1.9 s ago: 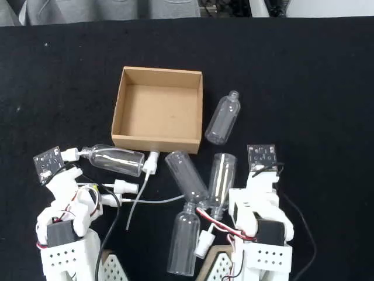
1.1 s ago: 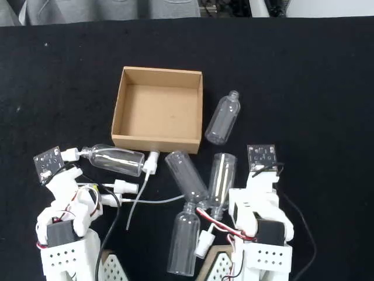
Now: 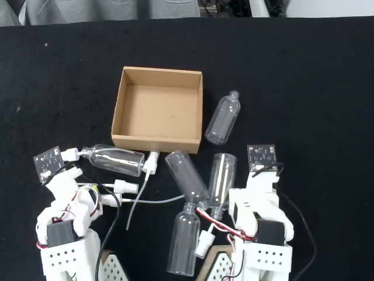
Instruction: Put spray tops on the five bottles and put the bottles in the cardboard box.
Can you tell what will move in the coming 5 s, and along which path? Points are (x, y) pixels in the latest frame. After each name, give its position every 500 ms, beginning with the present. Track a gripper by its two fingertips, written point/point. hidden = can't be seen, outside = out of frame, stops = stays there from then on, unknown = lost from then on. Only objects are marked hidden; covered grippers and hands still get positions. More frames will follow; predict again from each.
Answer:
left gripper: (88, 194)/(95, 190) (89, 194)/(97, 189) (93, 179)/(101, 175) (85, 162)/(94, 159) stops
right gripper: (250, 190)/(258, 190) (250, 190)/(258, 190) (250, 190)/(258, 190) (250, 190)/(258, 190) (259, 185)/(268, 186) (265, 161)/(275, 161) (284, 131)/(294, 130) (262, 115)/(286, 115) (240, 108)/(269, 108) (231, 105)/(259, 107) (226, 104)/(253, 107)

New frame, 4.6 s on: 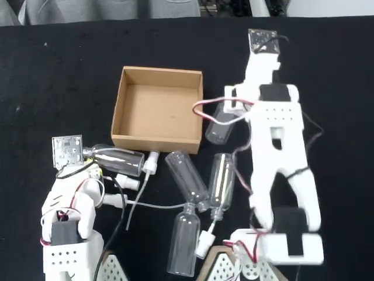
clear plastic bottle: (223, 119) (223, 119) (223, 119) (223, 119) (222, 120) (219, 122) (218, 121) (221, 119) (223, 122) (225, 129) (219, 137)
left gripper: (83, 161)/(92, 159) (83, 161)/(92, 159) (83, 161)/(92, 159) (83, 161)/(92, 159) (83, 161)/(92, 159) (83, 161)/(92, 159) (83, 161)/(92, 159) (83, 161)/(92, 159) (83, 161)/(92, 159) (83, 161)/(92, 159) (85, 167)/(102, 165)
right gripper: (230, 104)/(257, 107) (225, 104)/(252, 107) (220, 104)/(247, 107) (216, 106)/(242, 110) (212, 110)/(238, 115) (210, 111)/(234, 117) (209, 110)/(232, 114) (210, 105)/(234, 108) (211, 105)/(237, 108) (212, 110)/(241, 113) (202, 119)/(232, 115)

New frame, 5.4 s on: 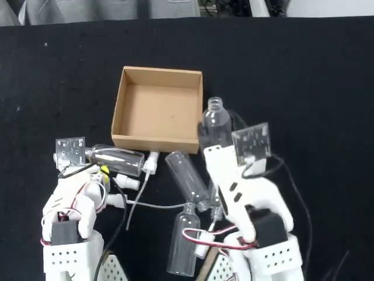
white spray top with tube: (146, 180) (146, 180) (146, 180) (146, 180) (146, 180) (146, 181) (151, 182) (157, 182) (160, 180) stops
clear bottle with loose spray top: (108, 159) (108, 159) (108, 159) (108, 159) (108, 159) (106, 157) (101, 155) (98, 154) (97, 154) (95, 153) (91, 152)
left gripper: (85, 168)/(104, 167) (85, 164)/(104, 164) (103, 159)/(123, 164) (124, 165)/(144, 171) (139, 168)/(158, 173) (142, 166)/(162, 170) (145, 164)/(165, 169) (146, 163)/(164, 167) (146, 163)/(162, 163) (144, 163)/(159, 159) (139, 163)/(155, 155)
right gripper: (199, 122)/(229, 110) (199, 125)/(229, 113) (199, 126)/(228, 114) (203, 122)/(233, 112) (206, 119)/(237, 110) stops

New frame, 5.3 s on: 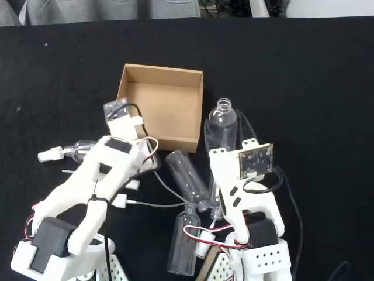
white spray top with tube: (158, 177) (157, 175) (153, 176) (148, 179) (147, 181) (142, 180) (136, 172) (125, 162) (115, 148) (106, 131) (98, 113)
left gripper: (137, 162)/(153, 153) (134, 161)/(149, 146) (131, 162)/(143, 149) (131, 165)/(141, 157) (130, 168)/(140, 160) (125, 167)/(134, 159) (115, 157)/(123, 147) (99, 146)/(105, 134) (86, 134)/(91, 121) (77, 119)/(82, 107) (68, 105)/(72, 92)

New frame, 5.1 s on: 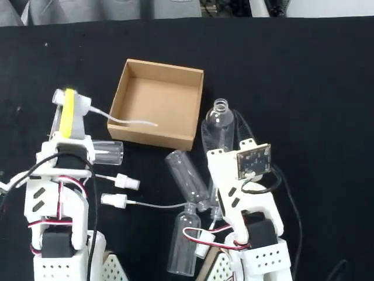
clear plastic bottle: (220, 134) (212, 138) (203, 143) (199, 145) (195, 147) (192, 149) (191, 150) (190, 152) (188, 153) stops
white spray top with tube: (96, 109) (100, 109) (103, 109) (107, 111) (110, 112) (113, 114) (121, 117) (129, 121) (137, 125) (150, 131) (162, 137)
left gripper: (66, 102)/(70, 90) (69, 101)/(73, 89) (71, 101)/(75, 89) (75, 101)/(79, 89) (78, 102)/(82, 90) (81, 102)/(86, 91) (90, 105)/(96, 93) (100, 107)/(106, 96) (109, 109)/(116, 98) (122, 113)/(131, 104) (137, 119)/(147, 111)
right gripper: (204, 121)/(234, 110) (193, 127)/(221, 113) (182, 134)/(208, 116) (178, 138)/(202, 118) (175, 142)/(198, 120) (173, 146)/(193, 122) (171, 148)/(191, 123) (169, 149)/(189, 125) (167, 150)/(186, 126) stops

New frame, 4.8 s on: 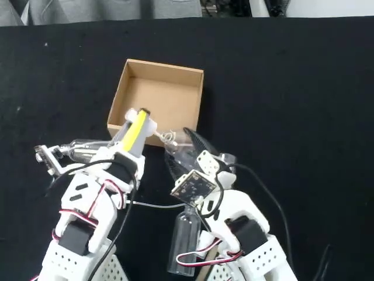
clear plastic bottle: (186, 155) (186, 155) (187, 154) (187, 153) (187, 153) (186, 153) (183, 152) (180, 154) (179, 155) (178, 157) (175, 158)
white spray top with tube: (160, 136) (164, 139) (170, 139) (173, 139) (174, 138) (174, 135) (171, 134) (169, 136) (169, 139) (167, 140) (164, 142)
left gripper: (135, 118)/(145, 109) (140, 121)/(151, 114) (143, 123)/(158, 117) (137, 122)/(155, 115) (122, 120)/(141, 109) (101, 119)/(119, 103) (113, 117)/(133, 111) (127, 119)/(146, 122) (138, 123)/(150, 126) (138, 121)/(145, 121) (128, 112)/(136, 111)
right gripper: (165, 151)/(184, 128) (165, 151)/(184, 128) (166, 150)/(185, 127) (166, 150)/(186, 127) (166, 149)/(186, 127) (164, 147)/(186, 125) (161, 147)/(183, 124) (158, 147)/(180, 125) (158, 149)/(179, 127) (156, 151)/(177, 129) (154, 154)/(174, 131)

